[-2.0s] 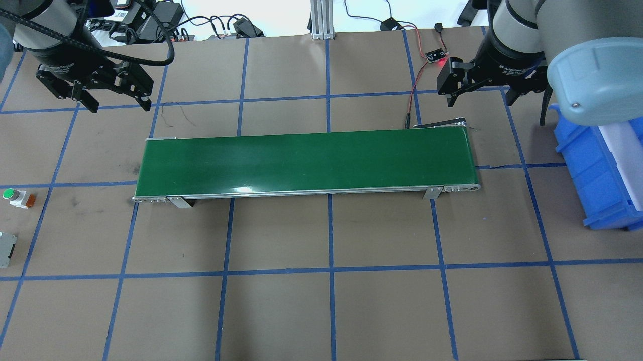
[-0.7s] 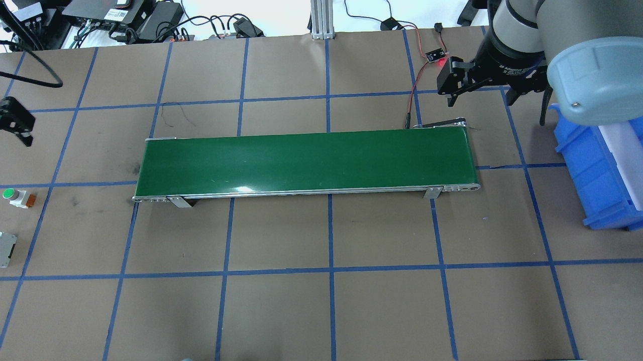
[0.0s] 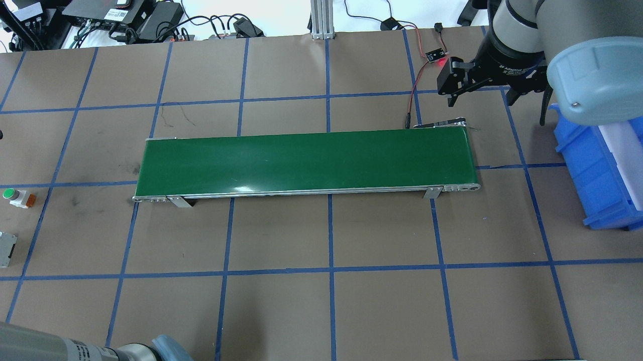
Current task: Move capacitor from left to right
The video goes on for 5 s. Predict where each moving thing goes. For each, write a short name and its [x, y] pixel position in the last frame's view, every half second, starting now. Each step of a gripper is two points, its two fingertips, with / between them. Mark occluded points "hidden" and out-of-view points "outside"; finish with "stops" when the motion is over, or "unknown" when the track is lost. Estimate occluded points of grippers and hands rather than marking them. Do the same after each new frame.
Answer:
robot's left gripper: outside outside outside outside outside outside outside outside outside outside [16, 174]/[33, 176]

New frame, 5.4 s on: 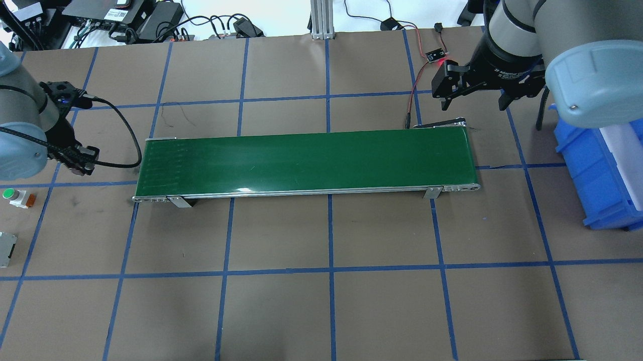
dark cylindrical capacitor: [80, 165] [131, 159] [158, 160] [166, 160] [166, 161] [167, 161] [177, 161] [201, 160] [228, 158] [255, 157] [270, 157]
robot's left gripper: [74, 168]/[89, 172] [132, 160]/[145, 163] [156, 165]/[169, 167] [160, 164]/[172, 165] [158, 165]/[172, 165] [159, 166]/[172, 166] [150, 161]/[178, 160] [115, 96]/[156, 91] [97, 73]/[142, 68] [86, 73]/[133, 69] [100, 102]/[145, 96]
robot's right gripper: [446, 105]/[498, 106] [445, 106]/[498, 107] [446, 107]/[498, 107] [446, 107]/[499, 107] [447, 107]/[500, 106] [448, 107]/[501, 106] [448, 107]/[501, 106] [448, 108]/[501, 106] [446, 113]/[498, 110] [439, 131]/[484, 131] [431, 141]/[468, 144]

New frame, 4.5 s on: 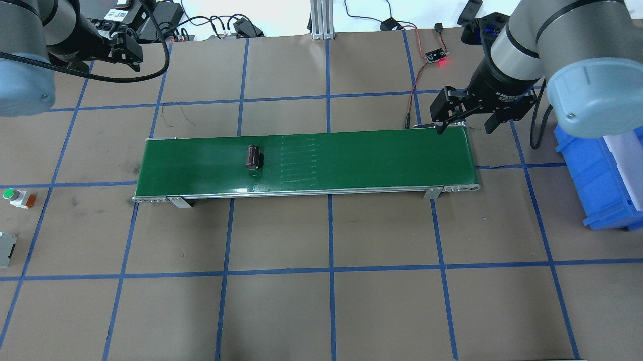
dark cylindrical capacitor: [253, 157] [268, 157] [284, 156] [298, 156] [313, 155] [328, 154] [342, 153] [358, 153] [375, 152] [390, 152] [404, 152]
robot's left gripper: [86, 71]/[133, 67] [99, 99]/[145, 94] [99, 125]/[146, 119] [100, 130]/[147, 122] [100, 130]/[147, 123] [101, 131]/[148, 123] [101, 131]/[148, 124] [102, 131]/[149, 124] [112, 129]/[157, 120] stops
robot's right gripper: [440, 130]/[485, 130] [432, 142]/[470, 145] [414, 141]/[447, 146] [407, 143]/[438, 149] [406, 143]/[436, 149] [401, 148]/[430, 153] [400, 150]/[429, 155] [400, 150]/[428, 156] stops

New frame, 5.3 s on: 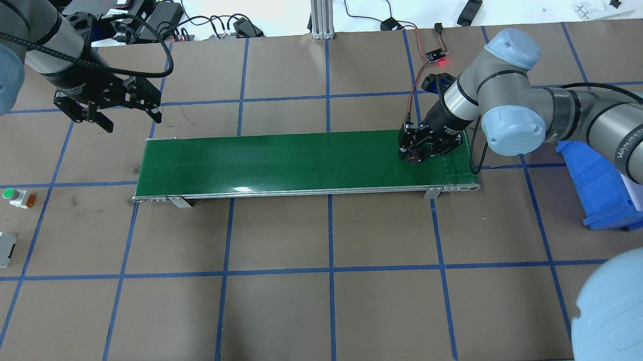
dark cylindrical capacitor: [414, 151] [428, 138] [452, 122] [540, 108] hidden hidden hidden [625, 158] hidden hidden hidden
robot's right gripper: [399, 154]/[422, 158] [408, 150]/[421, 152] [444, 126]/[459, 126] [531, 111]/[548, 109] [633, 126]/outside outside outside [619, 164]/[632, 161] [609, 158]/[622, 156] [613, 149]/[634, 146] outside

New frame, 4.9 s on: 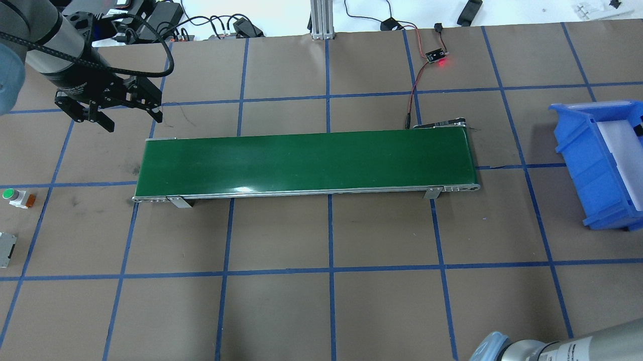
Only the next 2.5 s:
robot's right gripper: [642, 129]/outside outside [602, 84]/outside [527, 79]/[582, 83] [474, 85]/[529, 90] [461, 93]/[517, 97]

